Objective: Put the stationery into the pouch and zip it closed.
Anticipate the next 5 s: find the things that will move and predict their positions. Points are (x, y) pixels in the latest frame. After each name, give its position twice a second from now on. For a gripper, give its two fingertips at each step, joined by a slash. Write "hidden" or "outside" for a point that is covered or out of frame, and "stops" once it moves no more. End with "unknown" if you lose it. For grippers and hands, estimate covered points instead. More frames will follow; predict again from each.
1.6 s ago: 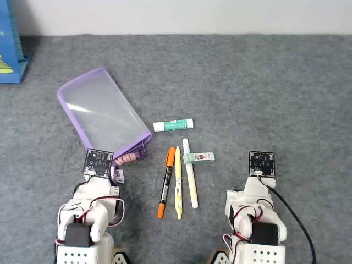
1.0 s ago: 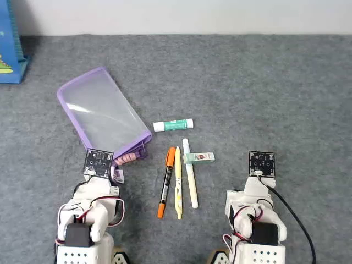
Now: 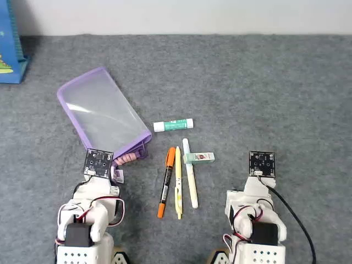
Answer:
left gripper: (101, 184)/(105, 185) (101, 184)/(105, 185) (101, 184)/(105, 185) (90, 186)/(95, 186) (73, 189)/(78, 189) (56, 192)/(61, 191) stops
right gripper: (247, 190)/(252, 190) (247, 190)/(251, 190) (246, 189)/(250, 189) (233, 182)/(237, 182) (212, 171)/(217, 170) (192, 160)/(196, 157) (174, 156)/(178, 153) (151, 155)/(158, 151) (140, 150)/(152, 147) (134, 150)/(147, 148) (133, 151)/(146, 150)

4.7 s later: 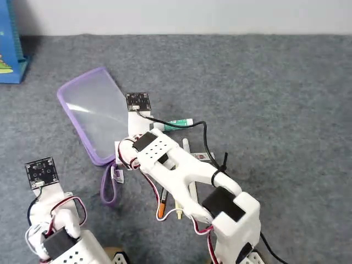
purple mesh zipper pouch: (104, 116) (103, 115) (102, 113) (101, 112) (101, 112) (97, 109) (94, 109) stops
right gripper: (133, 151)/(146, 150) (133, 151)/(146, 150) (134, 152)/(147, 150) (135, 152)/(147, 150) (141, 148)/(153, 145) (133, 144)/(145, 140) (129, 145)/(141, 141) (129, 147)/(141, 144) (126, 149)/(138, 146) (124, 152)/(135, 149) (134, 154)/(141, 152)

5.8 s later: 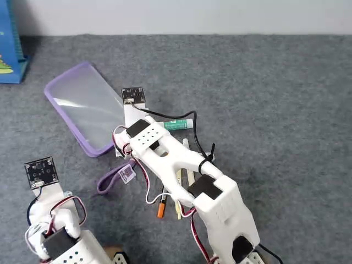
purple mesh zipper pouch: (93, 109) (93, 109) (99, 112) (115, 104) (136, 89) (158, 74) (167, 84) (172, 100) (155, 98) (137, 82) (139, 76)
green and white glue stick: (173, 125) (173, 125) (173, 125) (173, 125) (173, 125) (173, 125) (173, 125) (173, 125) (174, 129) (174, 135) (174, 135)
right gripper: (131, 148)/(141, 146) (136, 154)/(140, 152) (145, 153)/(149, 151) (145, 126)/(150, 123) (138, 84)/(143, 81) (131, 42)/(136, 39) (128, 75)/(133, 72) (127, 127)/(131, 123) (131, 88)/(136, 84) (134, 35)/(140, 31) (129, 40)/(135, 36)

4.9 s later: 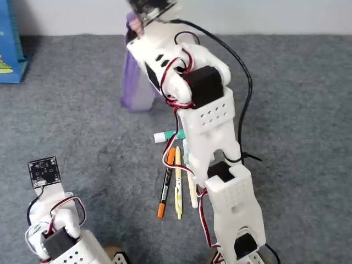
purple mesh zipper pouch: (144, 70) (120, 96) (127, 92) (136, 105) (140, 114) (141, 116) (141, 115) (143, 114) (147, 111) (145, 106) (136, 113)
left gripper: (56, 193)/(60, 191) (56, 193)/(60, 191) (56, 193)/(60, 191) (54, 192)/(58, 191) (52, 173)/(57, 171) (55, 149)/(62, 147) (59, 130)/(70, 128) (69, 116)/(83, 114) (100, 124)/(114, 124) (96, 120)/(115, 119) (66, 128)/(84, 127)
right gripper: (131, 32)/(137, 29) (122, 72)/(127, 68) (132, 66)/(137, 62) (145, 87)/(150, 83) (152, 99)/(157, 95) (154, 102)/(159, 97) (155, 103)/(160, 99) (154, 101)/(160, 96) (149, 84)/(154, 79) (139, 76)/(145, 72) (127, 101)/(132, 96)

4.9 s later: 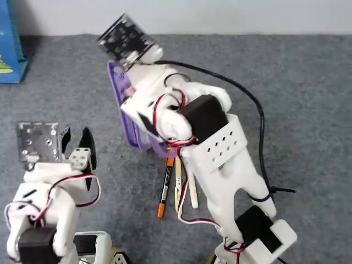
purple mesh zipper pouch: (136, 110) (135, 126) (132, 137) (121, 139) (120, 133) (120, 127) (120, 122) (120, 118) (130, 120) (136, 119) (142, 118)
left gripper: (69, 127)/(86, 127) (53, 132)/(76, 128) (35, 138)/(63, 130) (38, 143)/(67, 135) (62, 146)/(94, 144) (87, 149)/(120, 154) (97, 146)/(131, 152) (100, 140)/(131, 143) (102, 140)/(112, 141) (92, 139)/(96, 139) (94, 138)/(101, 137)
right gripper: (128, 96)/(133, 92) (125, 119)/(130, 114) (127, 136)/(131, 132) (138, 150)/(141, 145) (141, 145)/(145, 141) (144, 140)/(148, 136) (144, 138)/(149, 134) (144, 137)/(149, 133) (143, 139)/(148, 134) (165, 130)/(170, 126) (175, 126)/(179, 122)

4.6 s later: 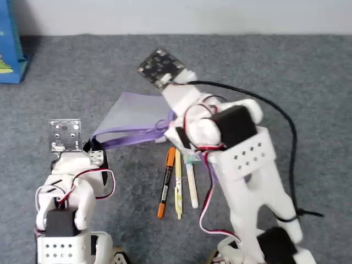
purple mesh zipper pouch: (137, 119) (143, 117) (149, 116) (148, 119) (143, 125) (137, 133) (135, 142) (130, 141) (119, 140) (114, 139) (109, 138)
left gripper: (90, 139)/(93, 138) (95, 138)/(103, 137) (100, 137)/(112, 136) (103, 141)/(115, 140) (104, 147)/(112, 146) (105, 154)/(110, 154) (104, 161)/(108, 161) (94, 154)/(99, 155) (79, 144)/(84, 146) (74, 141)/(80, 141) (70, 137)/(75, 137)
right gripper: (171, 128)/(175, 123) (176, 126)/(180, 121) (181, 123)/(186, 119) (183, 125)/(187, 121) (182, 130)/(186, 125) (182, 133)/(188, 126) (183, 129)/(195, 119) (185, 131)/(197, 120) (190, 136)/(203, 126) (193, 142)/(206, 133) (196, 148)/(210, 140)

